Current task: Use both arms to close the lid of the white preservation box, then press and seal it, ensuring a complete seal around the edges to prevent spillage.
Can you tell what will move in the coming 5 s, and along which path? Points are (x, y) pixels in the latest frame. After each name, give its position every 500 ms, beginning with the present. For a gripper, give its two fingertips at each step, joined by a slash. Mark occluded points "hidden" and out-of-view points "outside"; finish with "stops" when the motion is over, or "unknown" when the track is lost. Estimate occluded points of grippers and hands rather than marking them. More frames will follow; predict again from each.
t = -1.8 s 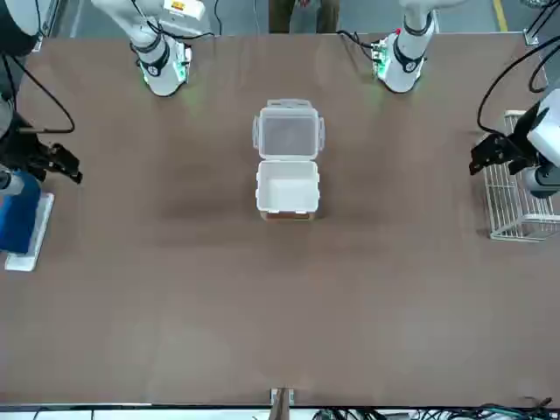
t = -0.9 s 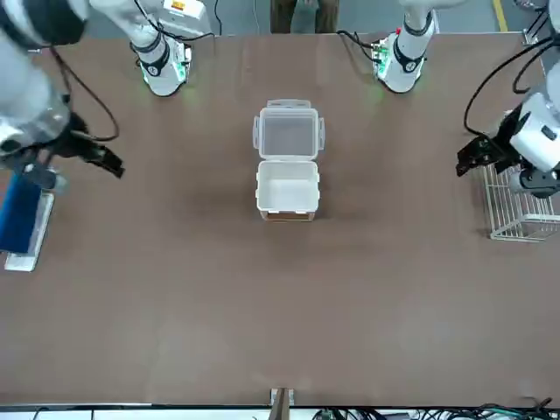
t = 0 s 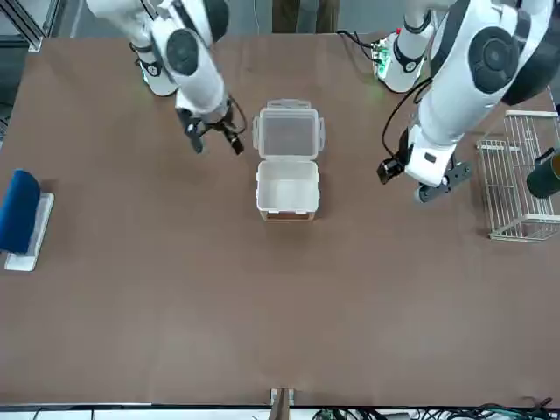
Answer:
translucent white box lid: (288, 131) (288, 131) (288, 131) (288, 132) (288, 134) (288, 135) (288, 134) (288, 134) (288, 140) (288, 148) (289, 156)
left gripper: (238, 154)/(242, 150) (269, 127)/(274, 124) (285, 117)/(289, 114) (286, 116)/(291, 114) (285, 115)/(290, 113) (285, 115)/(289, 114) (284, 115)/(289, 114) (283, 118)/(288, 116) (278, 135)/(283, 133) (271, 157)/(277, 155) (265, 178)/(271, 176)
right gripper: (379, 177)/(383, 183) (373, 177)/(377, 183) (365, 176)/(369, 182) (366, 178)/(370, 184) (371, 182)/(376, 188) (373, 183)/(377, 189) (375, 184)/(379, 190) (377, 186)/(383, 192) (379, 187)/(385, 193) stops

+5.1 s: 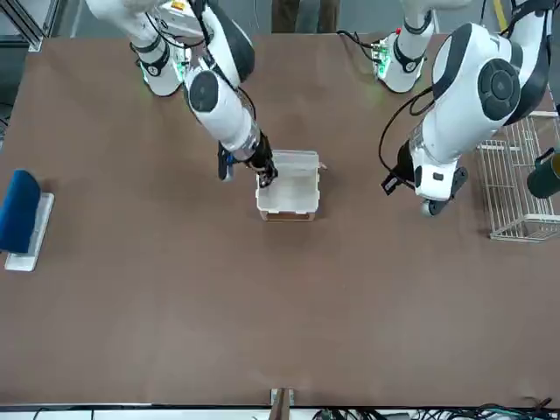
translucent white box lid: (289, 161) (288, 181) (288, 181) (288, 182) (288, 187) stops
left gripper: (263, 187)/(269, 185) (254, 219)/(257, 215) (261, 207)/(266, 204) (275, 204)/(280, 202) (275, 215)/(280, 213) (283, 209)/(288, 207) (289, 203)/(294, 201) stops
right gripper: (382, 188)/(388, 194) (388, 192)/(394, 199) (370, 208)/(375, 214) (342, 206)/(347, 211) (328, 205)/(332, 210) (323, 196)/(327, 201) (325, 193)/(329, 198) (324, 194)/(328, 198) (323, 195)/(327, 200) (321, 195)/(325, 199) (318, 194)/(322, 199)

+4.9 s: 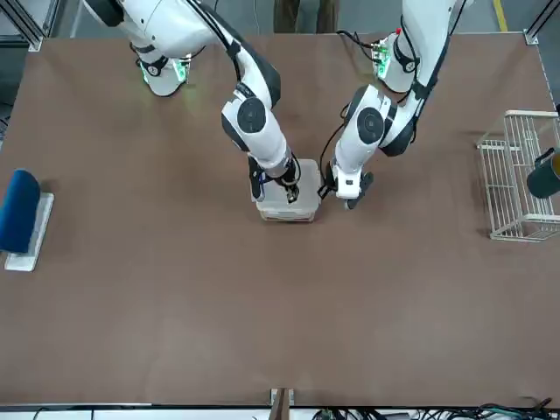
left gripper: (291, 203)/(296, 201) (291, 203)/(296, 201) (291, 203)/(296, 201) (291, 203)/(296, 201) (291, 203)/(296, 201) (291, 203)/(296, 201) (291, 203)/(296, 201) (290, 203)/(296, 202) (289, 205)/(294, 204) (281, 210)/(286, 208) (257, 217)/(262, 215)
right gripper: (318, 193)/(322, 199) (318, 195)/(322, 199) (319, 197)/(323, 201) (319, 198)/(324, 202) (319, 198)/(324, 202) (319, 198)/(324, 203) (319, 198)/(324, 203) (319, 197)/(323, 202) (319, 195)/(324, 200) (316, 193)/(320, 197) (297, 189)/(301, 194)

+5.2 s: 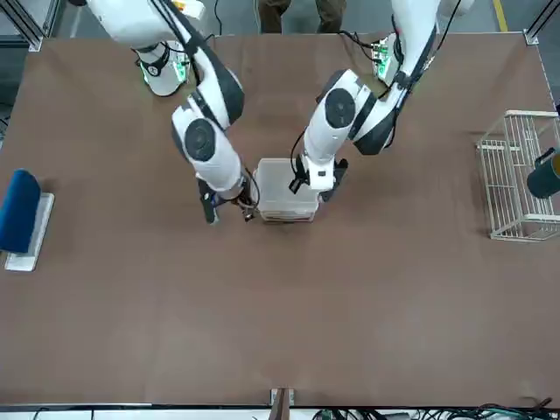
left gripper: (248, 220)/(253, 218) (239, 203)/(242, 199) (239, 196)/(240, 192) (242, 196)/(243, 192) (248, 192)/(249, 188) (252, 188)/(254, 184) stops
right gripper: (290, 188)/(294, 193) (274, 191)/(278, 195) (265, 192)/(269, 197) stops

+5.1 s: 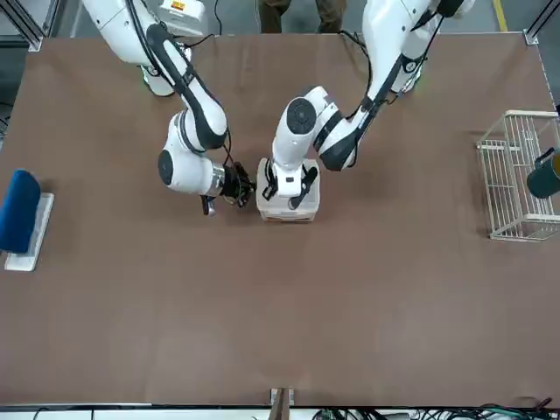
left gripper: (255, 189)/(256, 185) (248, 200)/(249, 196) (257, 224)/(259, 219) (270, 241)/(272, 236) (283, 236)/(282, 231) (291, 229)/(289, 225) (291, 227)/(290, 222) (294, 224)/(292, 220) stops
right gripper: (263, 195)/(268, 199) (280, 208)/(284, 213) (288, 195)/(293, 200) (297, 184)/(301, 189) stops

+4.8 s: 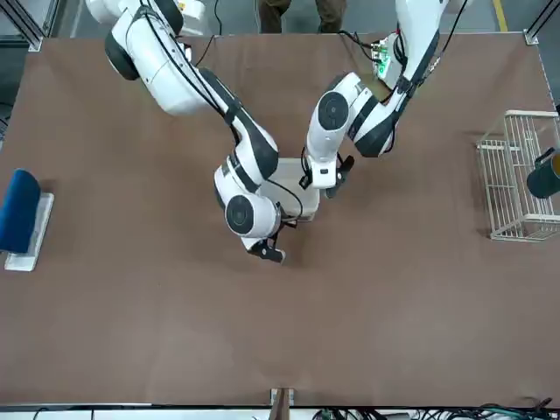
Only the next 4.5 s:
left gripper: (295, 221)/(293, 217) (293, 221)/(291, 217) (293, 221)/(291, 217) (294, 221)/(292, 217) (294, 220)/(292, 216) (283, 228)/(283, 223) (233, 244)/(235, 238) (168, 232)/(170, 225) (103, 206)/(106, 200) (59, 182)/(62, 175)
right gripper: (300, 184)/(304, 189) (300, 184)/(304, 189) (300, 184)/(304, 189) (300, 184)/(304, 189) (300, 184)/(304, 189) (302, 187)/(307, 193) (327, 192)/(332, 198) (368, 184)/(374, 190) (427, 170)/(432, 178) (466, 144)/(469, 150)

